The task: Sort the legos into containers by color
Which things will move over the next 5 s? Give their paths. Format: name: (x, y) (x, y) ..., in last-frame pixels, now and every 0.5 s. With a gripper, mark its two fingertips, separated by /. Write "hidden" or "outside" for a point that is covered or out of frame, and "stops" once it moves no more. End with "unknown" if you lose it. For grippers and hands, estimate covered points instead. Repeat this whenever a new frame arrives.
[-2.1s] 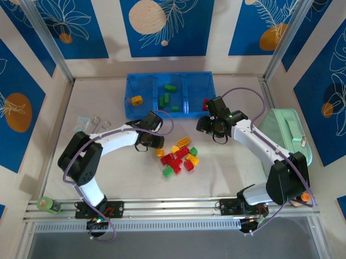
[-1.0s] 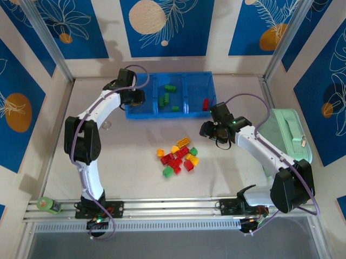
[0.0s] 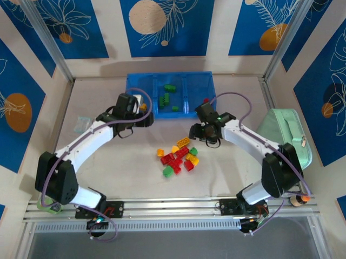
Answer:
long yellow lego plate: (183, 142) (184, 143) (184, 144) (185, 144) hidden hidden hidden hidden (144, 107) stops
robot's left gripper: (136, 117)/(150, 118) (133, 139)/(146, 139) (132, 142)/(145, 143) (131, 144)/(145, 144) (130, 143)/(144, 143) (126, 137)/(140, 137) (121, 141)/(135, 141) (119, 143)/(133, 143) (119, 144)/(134, 143) (139, 146)/(152, 146) (152, 150)/(164, 149)
robot's right gripper: (194, 136)/(206, 139) (181, 138)/(195, 139) (178, 144)/(191, 145) (182, 145)/(188, 145) (181, 141)/(188, 141) (160, 111)/(166, 111) (142, 102)/(148, 102) (137, 94)/(143, 94) (138, 86)/(156, 86) (166, 106)/(185, 106) (189, 130)/(207, 133)

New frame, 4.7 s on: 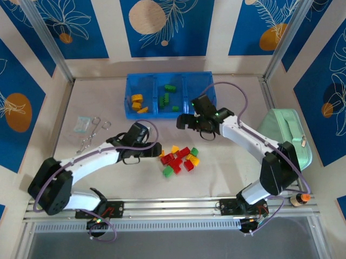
small orange-yellow lego brick: (160, 153) (160, 154) (160, 153) (160, 147) hidden (144, 104) (148, 101) stops
robot's left gripper: (147, 151)/(159, 150) (155, 151)/(165, 150) (159, 152)/(164, 151) (153, 133)/(157, 132) (134, 94)/(138, 93) (133, 94)/(144, 92) (158, 114)/(169, 117) (161, 145)/(172, 150) (160, 163)/(170, 170) (162, 168)/(171, 175) (164, 170)/(169, 173)
robot's right gripper: (181, 124)/(200, 126) (192, 130)/(210, 134) (195, 130)/(213, 134) (196, 131)/(214, 136) (199, 133)/(216, 138) (201, 138)/(220, 143) (202, 138)/(220, 144) (203, 138)/(221, 144) (203, 138)/(221, 144) (204, 141)/(222, 146) (206, 141)/(223, 147)

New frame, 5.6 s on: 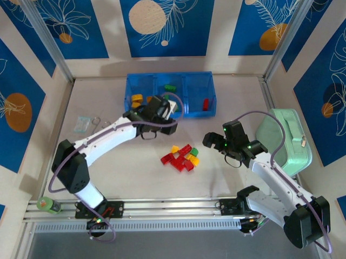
green square lego brick: hidden hidden (173, 101) (174, 94) (174, 94) (174, 94) (174, 94) (174, 94) hidden hidden (174, 93)
small yellow lego brick: (175, 149) (175, 149) (175, 149) (175, 149) (175, 150) (175, 151) (167, 143) hidden hidden (145, 103) (147, 105)
robot's left gripper: (169, 125)/(174, 127) (167, 101)/(172, 101) (164, 92)/(176, 93) (152, 102)/(165, 104) (133, 144)/(145, 144) (128, 149)/(140, 148) (127, 149)/(139, 148) (123, 150)/(135, 149) (120, 157)/(132, 156) (124, 158)/(136, 158) (148, 157)/(160, 160)
robot's right gripper: (208, 140)/(225, 147) (208, 142)/(225, 149) (208, 143)/(225, 150) (194, 145)/(212, 146) (173, 146)/(184, 143) (172, 151)/(181, 147) (169, 151)/(176, 148) (148, 120)/(155, 118) (144, 103)/(151, 102) (137, 90)/(154, 89) (166, 102)/(184, 101)

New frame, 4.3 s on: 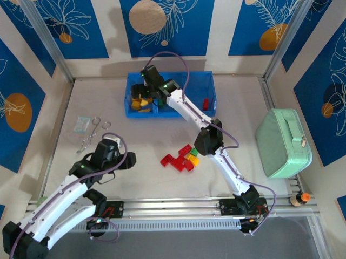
red lego brick: (167, 160) (167, 160) (167, 160) hidden hidden hidden (178, 133) (190, 115) (198, 105) (196, 106) (195, 106)
robot's left gripper: (122, 158)/(133, 157) (137, 157)/(149, 159) (157, 157)/(168, 162) (166, 157)/(172, 162) (161, 160)/(169, 165) (161, 160)/(168, 164) (173, 137)/(177, 140) (189, 105)/(193, 107) (184, 95)/(196, 99) (153, 120)/(166, 124) (131, 146)/(145, 147)
robot's right gripper: (136, 93)/(151, 91) (151, 93)/(169, 91) (193, 129)/(211, 131) (209, 133)/(226, 138) (208, 135)/(225, 139) (204, 138)/(221, 142) (209, 138)/(226, 144) (220, 145)/(237, 153) (210, 148)/(227, 152) (179, 156)/(192, 152) (173, 167)/(178, 164)

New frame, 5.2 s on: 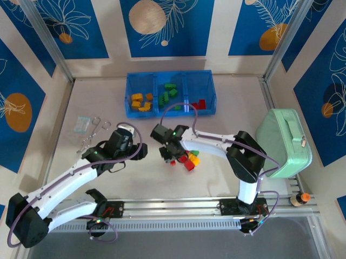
long red lego brick: (172, 159) (193, 98) (192, 95) (192, 94) (192, 94) hidden hidden hidden hidden hidden (192, 94)
red studded lego brick: (187, 149) (187, 149) (187, 149) hidden hidden hidden hidden (199, 92) (201, 96) (203, 100) (204, 104)
robot's left gripper: (131, 147)/(144, 148) (143, 163)/(155, 166) (157, 161)/(169, 166) (172, 149)/(184, 155) (178, 145)/(188, 152) (179, 147)/(186, 152) (186, 125)/(190, 127) (192, 96)/(197, 97) (187, 90)/(200, 95) (169, 100)/(183, 106) (138, 132)/(153, 136)
robot's right gripper: (170, 157)/(174, 156) (193, 97)/(196, 97) (193, 84)/(206, 86) (196, 103)/(212, 105) (213, 136)/(228, 140) (216, 134)/(231, 140) (216, 137)/(231, 143) (211, 149)/(225, 154) (204, 154)/(219, 158) (196, 153)/(211, 154) (190, 150)/(202, 150)

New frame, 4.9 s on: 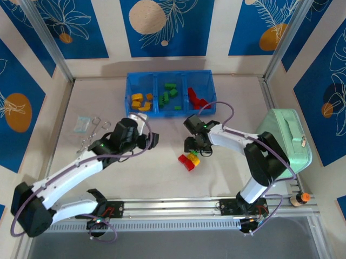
small green lego brick: (195, 152) (192, 155) (190, 155) (190, 155) hidden hidden hidden hidden hidden (162, 108) (162, 108)
robot's left gripper: (142, 130)/(156, 134) (135, 137)/(149, 141) (132, 138)/(147, 142) (131, 144)/(145, 147) (132, 149)/(146, 152) (132, 149)/(146, 151) (131, 149)/(145, 152) (129, 153)/(143, 156) (150, 152)/(163, 157) (170, 154)/(182, 157) (176, 159)/(186, 161)
robot's right gripper: (190, 149)/(203, 150) (191, 151)/(197, 151) (187, 143)/(191, 143) (182, 141)/(194, 140) (188, 154)/(198, 153) (189, 155)/(194, 154) (176, 113)/(181, 113) (165, 95)/(176, 94) (177, 92)/(193, 92) (203, 127)/(219, 130) (205, 131)/(221, 136)

